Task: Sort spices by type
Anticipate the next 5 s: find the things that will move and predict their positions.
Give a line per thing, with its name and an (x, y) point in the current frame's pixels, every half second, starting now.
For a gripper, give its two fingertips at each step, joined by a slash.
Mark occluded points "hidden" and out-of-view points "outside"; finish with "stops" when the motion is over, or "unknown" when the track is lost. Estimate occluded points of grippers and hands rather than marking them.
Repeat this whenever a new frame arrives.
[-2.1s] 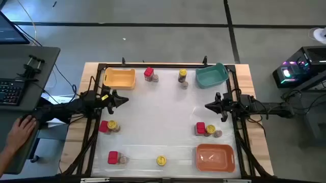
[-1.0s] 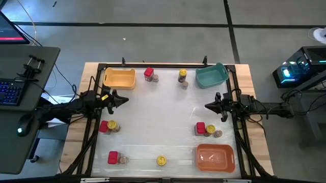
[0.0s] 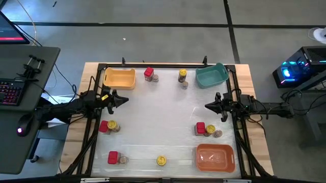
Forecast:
yellow-lidded spice jar: (209, 131) (209, 131) (209, 131) (209, 131) (209, 131) hidden hidden hidden hidden (206, 100) hidden
robot's right gripper: (205, 106)/(205, 106) (205, 106)/(205, 106) (215, 86)/(215, 86) (211, 98)/(211, 95) (210, 124)/(212, 114) (213, 134)/(215, 124) (210, 134)/(211, 124) (209, 135)/(210, 125) (210, 130)/(211, 123) (206, 91)/(211, 84) (222, 73)/(227, 68)

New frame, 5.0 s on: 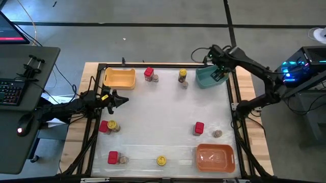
yellow-lidded spice jar: hidden hidden (224, 80) (223, 77) (221, 75) (218, 76) stops
robot's right gripper: (222, 73)/(227, 68) (222, 75)/(227, 70) (223, 80)/(228, 75) (220, 76)/(225, 71) (218, 74)/(224, 71) (216, 74)/(223, 72) (215, 73)/(223, 72) (215, 71)/(223, 71) (212, 65)/(217, 63) (213, 74)/(213, 73) (214, 72)/(214, 72)

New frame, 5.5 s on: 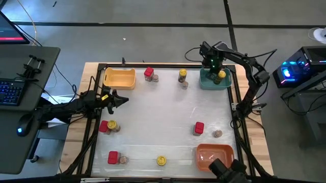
yellow-lidded spice jar: (182, 76) (182, 76) (182, 76) (182, 76) (182, 76) (182, 76) (182, 76) (183, 75) (184, 74) (197, 67) (209, 70)
robot's right gripper: (217, 74)/(217, 74) (220, 75)/(220, 75) (220, 77)/(220, 77) (203, 69)/(203, 69) (183, 63)/(185, 62) (181, 70)/(187, 64) (179, 74)/(187, 68) (180, 77)/(187, 71) (182, 76)/(186, 72) (193, 63)/(199, 58) (216, 75)/(222, 72)

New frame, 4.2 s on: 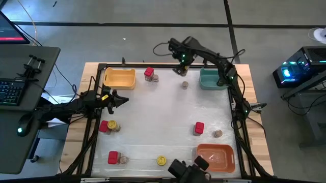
yellow-lidded spice jar: (184, 70) (205, 66) (212, 73) (216, 78) (215, 79) stops
robot's right gripper: (184, 70)/(188, 65) (205, 67)/(211, 63) (213, 77)/(219, 74) (213, 79)/(220, 76) (212, 79)/(219, 75) (212, 80)/(219, 77) (212, 80)/(219, 77) (213, 80)/(219, 77) (212, 80)/(218, 76) (212, 80)/(219, 76) (214, 82)/(220, 77)

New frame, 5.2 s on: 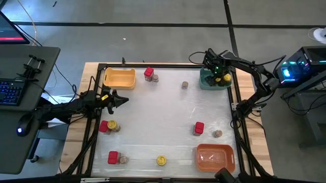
robot's left gripper: (129, 100)/(129, 100) (129, 100)/(129, 100) (129, 100)/(129, 100) (129, 100)/(129, 100) (129, 100)/(129, 100) (129, 100)/(129, 100) (126, 94)/(126, 94) (125, 100)/(124, 101) (112, 121)/(112, 127) (114, 120)/(114, 128) (111, 118)/(111, 125)
robot's right gripper: (213, 82)/(220, 77) (212, 83)/(221, 76) (212, 81)/(220, 74) (209, 75)/(218, 68) (195, 61)/(203, 58) (172, 78)/(174, 71) (170, 84)/(172, 76) (170, 79)/(175, 71) (176, 83)/(178, 73) (176, 83)/(178, 73) (173, 83)/(178, 73)

